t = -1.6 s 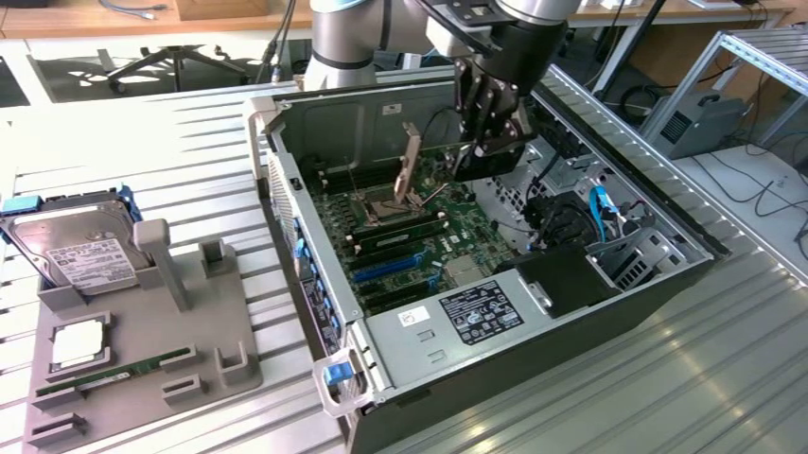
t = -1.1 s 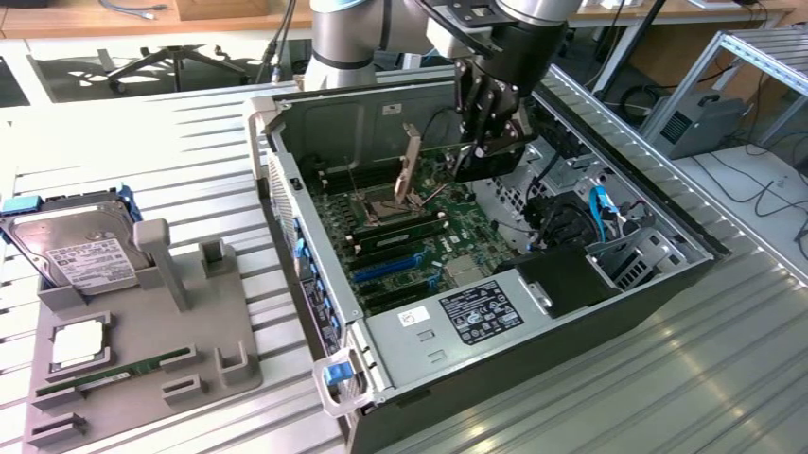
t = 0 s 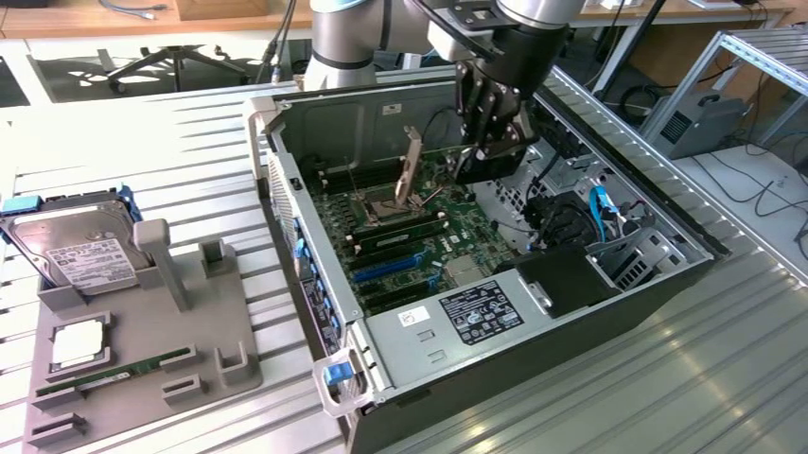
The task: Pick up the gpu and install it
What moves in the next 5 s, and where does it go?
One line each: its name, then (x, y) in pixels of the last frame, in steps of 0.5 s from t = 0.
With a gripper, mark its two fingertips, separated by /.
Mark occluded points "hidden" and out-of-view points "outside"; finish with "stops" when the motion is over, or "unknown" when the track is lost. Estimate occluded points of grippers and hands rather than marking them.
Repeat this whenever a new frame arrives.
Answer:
graphics card with metal bracket: (462, 164) (463, 165) (463, 166) (463, 166) (463, 168) (463, 169) (463, 171) (461, 176) (459, 180) stops
gripper: (466, 155)/(472, 165) (466, 156)/(473, 166) (466, 157)/(473, 167) (467, 157)/(473, 168) (467, 159)/(474, 169) (467, 159)/(474, 170) (467, 161)/(474, 171) (462, 166)/(469, 177) (461, 171)/(468, 182) stops

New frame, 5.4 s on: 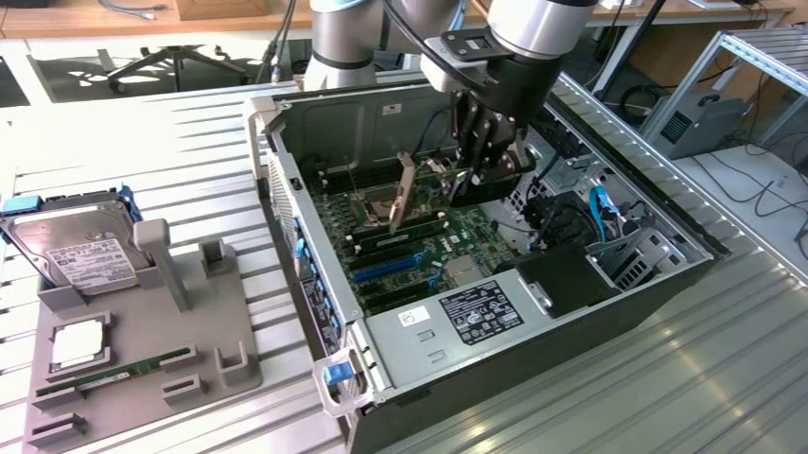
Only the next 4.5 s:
graphics card with metal bracket: (457, 188) (457, 191) (457, 194) (457, 196) (456, 198) (454, 199) (453, 199) stops
gripper: (461, 178)/(468, 189) (461, 179)/(468, 190) (461, 180)/(468, 191) (462, 184)/(469, 195) (463, 187)/(469, 198) (461, 188)/(467, 199) (459, 189)/(465, 200) stops

